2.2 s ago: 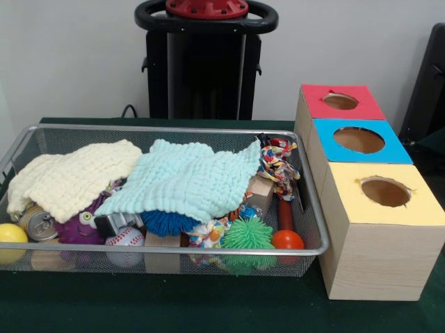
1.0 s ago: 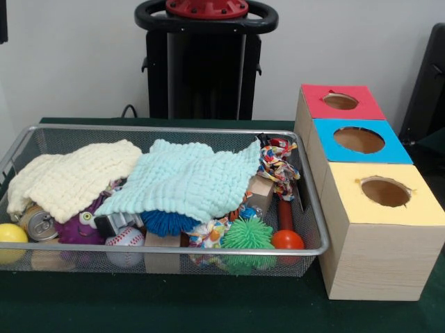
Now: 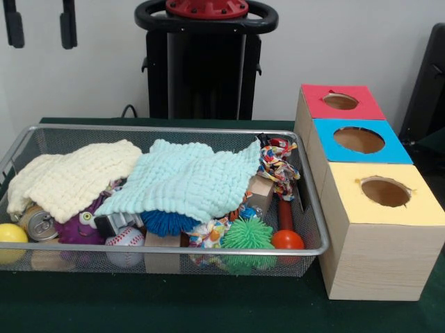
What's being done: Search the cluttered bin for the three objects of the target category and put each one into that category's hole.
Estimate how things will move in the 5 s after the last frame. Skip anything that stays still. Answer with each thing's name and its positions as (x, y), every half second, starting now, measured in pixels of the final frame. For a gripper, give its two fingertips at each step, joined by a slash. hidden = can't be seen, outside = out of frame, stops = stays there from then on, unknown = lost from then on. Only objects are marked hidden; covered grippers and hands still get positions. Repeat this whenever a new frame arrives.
gripper: (58, 47)/(19, 47) (90, 64)/(51, 65) (112, 100)/(77, 103) (121, 126)/(87, 130) (110, 134)/(77, 136) (105, 136)/(71, 137) (118, 155)/(86, 156) (128, 189)/(96, 191) (127, 199)/(97, 201) (112, 196)/(80, 197) (101, 193)/(68, 192)

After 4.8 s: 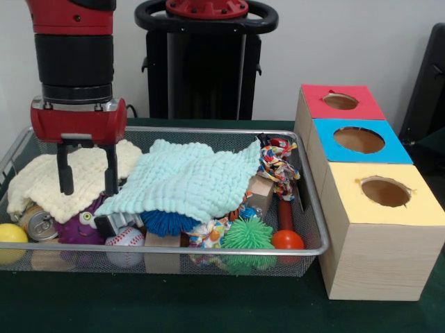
gripper: (109, 196)/(77, 196) (100, 192)/(67, 192) (94, 194)/(61, 193) (82, 196)/(50, 195) (80, 199)/(49, 197) (82, 200)/(51, 199) (90, 202)/(59, 201) (89, 204)/(57, 203) (66, 214)/(33, 212) (36, 216)/(1, 212) (19, 215)/outside

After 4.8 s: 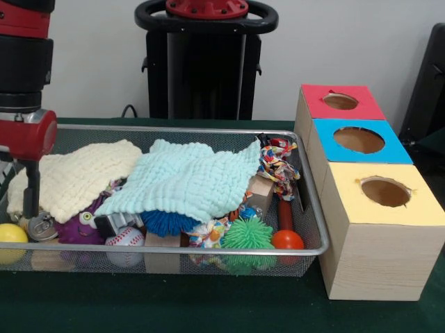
gripper: (20, 217)/outside (44, 250)/(6, 247) (39, 261)/(4, 258) (9, 244)/outside outside outside outside (24, 216)/outside (50, 217)/(16, 213) (64, 198)/(31, 190) (43, 162)/(15, 147)

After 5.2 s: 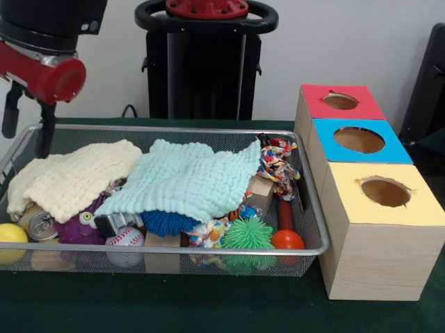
gripper: (25, 149)/(1, 133) (9, 136)/outside (34, 128)/(15, 111) (43, 134)/(24, 117) (52, 148)/(33, 132) (47, 156)/(28, 139) (34, 165)/(15, 149) (20, 176)/(2, 159) (21, 179)/(4, 163) (29, 185)/(11, 168) (46, 193)/(28, 177)

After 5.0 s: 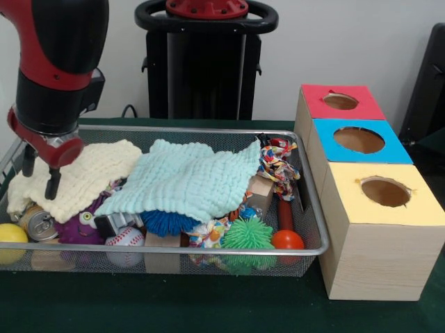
gripper: (39, 190)/(22, 174) (56, 198)/(38, 182) (51, 201)/(33, 185) (43, 206)/(26, 189) (44, 207)/(26, 190) (44, 207)/(26, 190) (36, 214)/(18, 196) (26, 224)/(8, 205) stops

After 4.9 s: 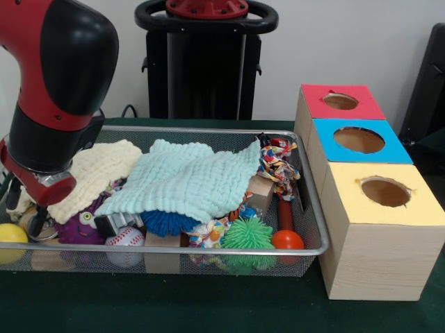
gripper: (26, 227)/(8, 208) (28, 228)/(10, 209) (30, 228)/(12, 209) (32, 229)/(14, 210) (33, 228)/(14, 209) (38, 228)/(19, 209) (55, 230)/(35, 211) (65, 231)/(45, 213) (65, 230)/(45, 212) (50, 225)/(31, 206) (22, 216)/(5, 196)

